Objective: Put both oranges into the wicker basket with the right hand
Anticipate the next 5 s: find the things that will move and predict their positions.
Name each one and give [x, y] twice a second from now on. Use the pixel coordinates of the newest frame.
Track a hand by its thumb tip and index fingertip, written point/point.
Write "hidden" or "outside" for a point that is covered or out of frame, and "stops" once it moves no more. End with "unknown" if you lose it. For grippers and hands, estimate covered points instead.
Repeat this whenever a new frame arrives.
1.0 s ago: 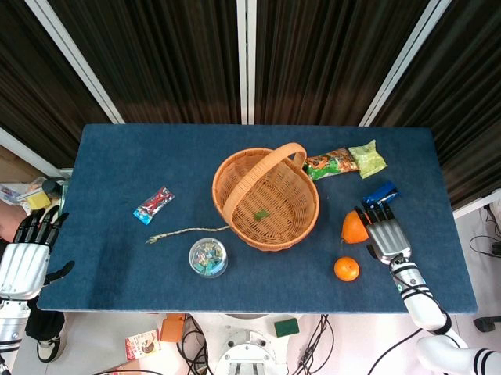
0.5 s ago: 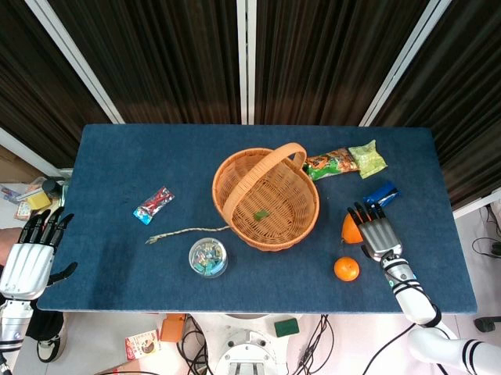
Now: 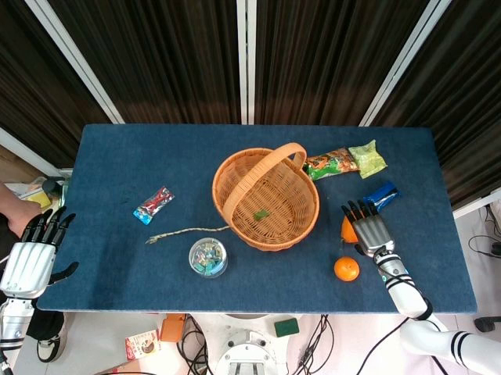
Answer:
large oblong orange: [355, 227] [357, 227] [340, 220] [307, 212] [273, 199] [256, 189] [247, 184] stops
small round orange: [347, 269] [347, 269] [347, 269] hidden hidden [347, 269] [347, 269] [347, 269] [347, 269] [346, 270] [339, 258]
left robot hand: [78, 262]/[75, 214] [79, 263]/[76, 215] [80, 264]/[78, 216] [78, 263]/[75, 215] [76, 261]/[73, 212] [79, 262]/[78, 213] [84, 266]/[85, 217] [85, 266]/[86, 218] [83, 268]/[83, 219] stops
right robot hand: [355, 245]/[342, 206] [357, 241]/[347, 209] [342, 236]/[329, 202] [308, 227]/[295, 194] [274, 215]/[260, 182] [270, 212]/[255, 176] [298, 224]/[279, 183] [368, 258]/[348, 216] [370, 277]/[350, 245] [355, 282]/[336, 255] [342, 271]/[326, 247]
human hand: [28, 234]/[42, 225] [33, 228]/[48, 219] [28, 244]/[43, 234] [23, 247]/[38, 237] [30, 236]/[46, 227] [31, 236]/[48, 227] [14, 254]/[34, 246] [20, 248]/[37, 242] [23, 247]/[38, 240] [13, 260]/[30, 254] [10, 255]/[27, 250]

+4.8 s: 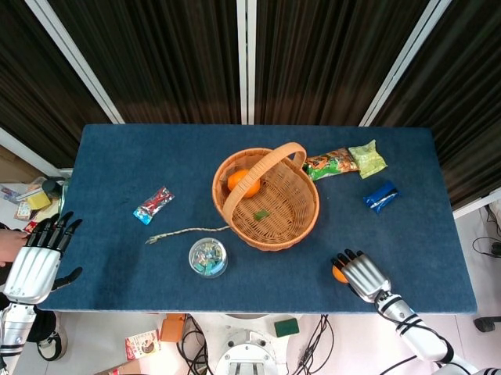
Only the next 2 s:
small round orange: [344, 271] [330, 238] [304, 209] [277, 213] [279, 214]
right robot hand: [348, 284]/[332, 260] [332, 252]/[317, 226] [305, 223]/[291, 196] [283, 224]/[264, 192] [317, 220]/[298, 179]
human hand: [5, 265]/[23, 261] [19, 240]/[33, 234] [26, 231]/[38, 225] [6, 290]/[19, 283] outside

